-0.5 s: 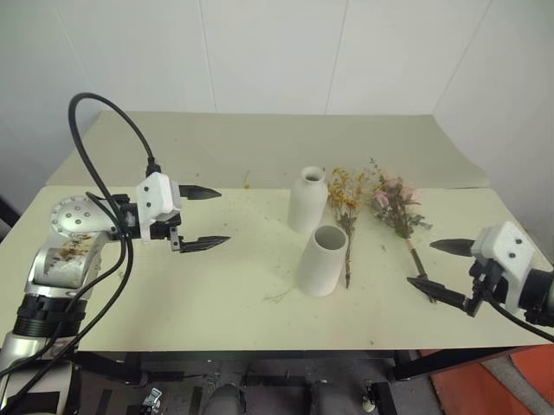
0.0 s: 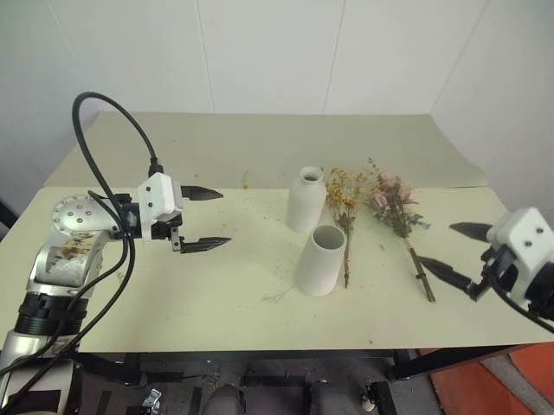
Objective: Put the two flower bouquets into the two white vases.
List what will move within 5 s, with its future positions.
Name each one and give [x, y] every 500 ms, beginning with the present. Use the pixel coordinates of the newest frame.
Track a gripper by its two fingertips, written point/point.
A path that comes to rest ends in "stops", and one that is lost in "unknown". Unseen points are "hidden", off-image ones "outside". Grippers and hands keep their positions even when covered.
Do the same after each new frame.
pink rose bouquet: [400, 218] [400, 219] [400, 221] [400, 219] [416, 48] [364, 30] [351, 41] [335, 62] [325, 86] [314, 117] [330, 119]
left gripper: [223, 195]/[232, 239] [241, 195]/[247, 239] [259, 195]/[263, 240] [268, 194]/[270, 239] [252, 190]/[256, 235] [203, 195]/[214, 235] [205, 197]/[216, 238] [209, 195]/[221, 235] [211, 195]/[223, 235] [216, 196]/[227, 236] [222, 188]/[232, 230]
right gripper: [448, 227]/[416, 256] [433, 229]/[411, 250] [418, 232]/[406, 245] [406, 230]/[401, 237] [402, 81]/[395, 84] [345, 61]/[338, 61] [332, 86]/[324, 86] [320, 118]/[313, 119] [323, 124]/[297, 136] [327, 144]/[302, 167] [378, 182]/[351, 196]

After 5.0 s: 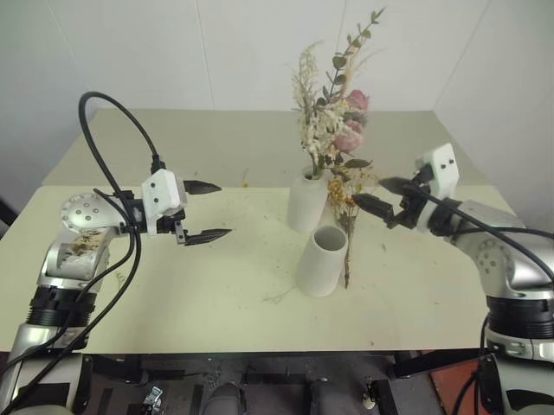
yellow flower bouquet: [347, 214] [344, 213] [341, 212] [393, 164] [467, 93] [418, 98] [384, 135] [361, 197] [356, 203] stops
left gripper: [222, 188]/[232, 230] [227, 191]/[237, 232] [233, 193]/[242, 234] [235, 195]/[243, 237] [232, 195]/[241, 237] [232, 194]/[240, 236] [233, 193]/[240, 236] [233, 192]/[239, 235] [227, 195]/[234, 239] [217, 195]/[222, 243] [214, 195]/[219, 244]
right gripper: [378, 182]/[351, 196] [366, 202]/[349, 214] [354, 223]/[347, 232] [387, 202]/[383, 208] [431, 151]/[424, 155] [379, 167]/[372, 171] [351, 188]/[339, 201] [351, 212]/[330, 243] [411, 243]/[385, 273] [462, 247]/[438, 278] [475, 246]/[452, 279]

